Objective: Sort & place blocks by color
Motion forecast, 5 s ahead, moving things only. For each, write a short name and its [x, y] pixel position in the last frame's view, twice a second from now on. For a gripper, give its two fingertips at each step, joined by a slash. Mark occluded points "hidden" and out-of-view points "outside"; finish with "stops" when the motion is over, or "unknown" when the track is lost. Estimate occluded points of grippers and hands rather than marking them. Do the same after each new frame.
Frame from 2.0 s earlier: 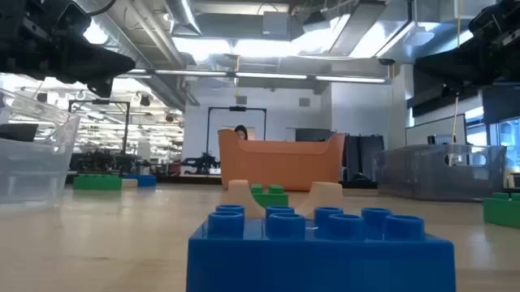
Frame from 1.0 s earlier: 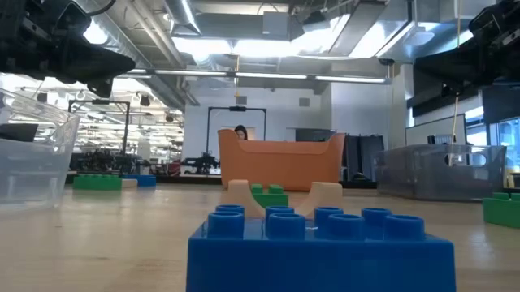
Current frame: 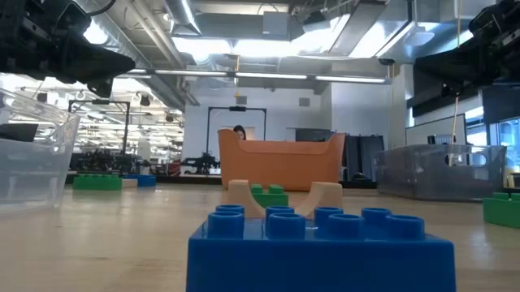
robot's left gripper: [133, 65]/[132, 64] [133, 65]/[132, 64] [133, 65]/[132, 64] [133, 65]/[132, 64] [133, 65]/[132, 64] [133, 65]/[132, 64] [133, 65]/[132, 64] [133, 65]/[132, 64] [133, 65]/[132, 64] [135, 51]/[133, 50] [149, 31]/[148, 21]

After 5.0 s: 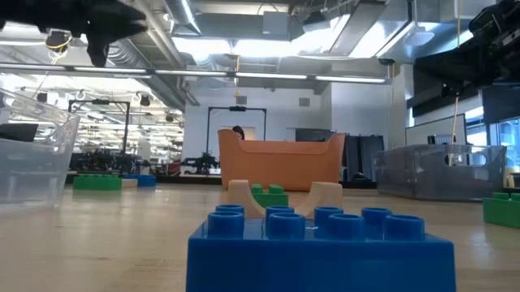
flat wooden block: [124, 183] [124, 183] [124, 183] [124, 183] [123, 184] [124, 177] [142, 110] [179, 12] [185, 5] [184, 1] [184, 0]
robot's left gripper: [149, 31]/[148, 21] [131, 99]/[146, 93] [108, 145]/[132, 148] [112, 164]/[136, 168] [106, 185]/[131, 188] [110, 187]/[120, 189] [148, 106]/[154, 102] outside [197, 5]/outside outside outside
robot's right gripper: [414, 64]/[413, 65] [414, 64]/[413, 65] [414, 64]/[413, 65] [413, 65]/[413, 65] [413, 64]/[413, 65] [414, 64]/[413, 65] [413, 64]/[413, 65] [413, 64]/[413, 65] [413, 64]/[413, 65] outside outside

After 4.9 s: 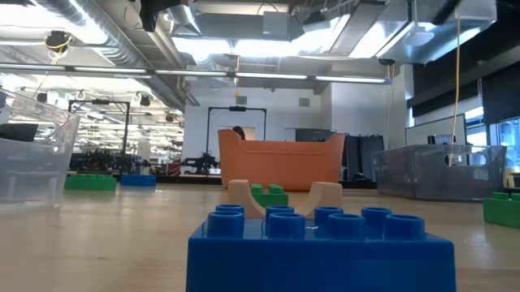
flat wooden block: [184, 0] hidden hidden [246, 13] [267, 6] [311, 24] [354, 41] [393, 71] [431, 160] hidden hidden
robot's left gripper: outside outside outside [272, 14]/outside [279, 6]/outside [278, 9]/outside [223, 16]/outside outside [194, 5]/outside stops
robot's right gripper: outside outside outside/[347, 3] outside/[289, 21] outside/[276, 11] outside/[272, 4] [335, 24]/[337, 37] [385, 63]/[390, 71] [420, 159]/[429, 160] [419, 170]/[432, 172] [403, 111]/[413, 123]

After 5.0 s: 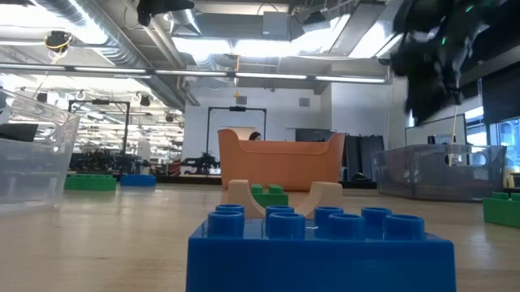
thick wooden block: hidden hidden hidden hidden hidden hidden hidden hidden [336, 48] [318, 13] [319, 16]
robot's left gripper: [195, 4]/outside outside [195, 3]/outside [194, 4]/outside [194, 4]/outside [195, 4]/outside [194, 4]/outside [194, 4]/outside [199, 0]/outside outside outside
robot's right gripper: [403, 111]/[413, 123] outside/[370, 23] outside/[405, 9] outside outside outside outside [439, 69]/[432, 86] [320, 32]/[321, 46] outside/[306, 9] outside/[306, 8]

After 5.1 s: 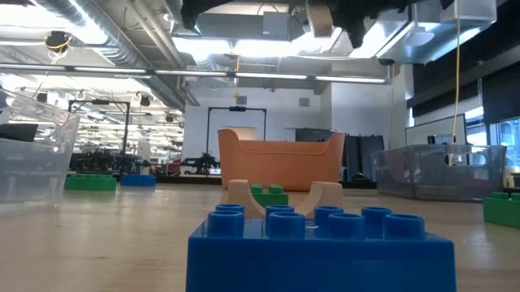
thick wooden block: [319, 18] [424, 133] [422, 174] hidden hidden hidden hidden hidden hidden hidden hidden
wooden arch block: [285, 204] [285, 204] [285, 204] [285, 204] [285, 204] [285, 204] [285, 204] [285, 204] [285, 204] [285, 204] [300, 204]
robot's right gripper: [309, 9]/[309, 22] [403, 135]/[410, 134] [411, 168]/[421, 168] [392, 140]/[410, 142] outside/[335, 29] outside/[331, 9] outside/[325, 36] [361, 146]/[312, 158] [306, 205]/[284, 193] [313, 242]/[295, 221] [339, 228]/[324, 219]

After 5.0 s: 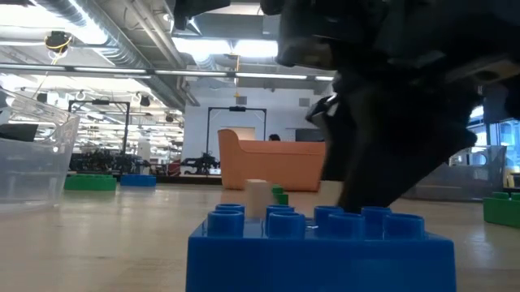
wooden arch block: [300, 204] [349, 154] [340, 41] [328, 20] [400, 90] [434, 156] [442, 185] hidden hidden hidden hidden
robot's left gripper: [230, 2]/outside [229, 6]/outside [230, 3]/outside outside [232, 0]/outside [231, 3]/outside [231, 4]/outside [230, 5]/outside [227, 17]/outside [155, 122]/[158, 116] [155, 162]/[140, 161]
robot's right gripper: [339, 228]/[324, 219] [452, 189]/[432, 187] [345, 27]/[343, 42] [326, 25]/[328, 35] [401, 96]/[410, 98] [427, 163]/[442, 165] [420, 171]/[455, 175] [374, 66]/[387, 92] outside/[357, 14] outside/[352, 24] outside/[344, 41]

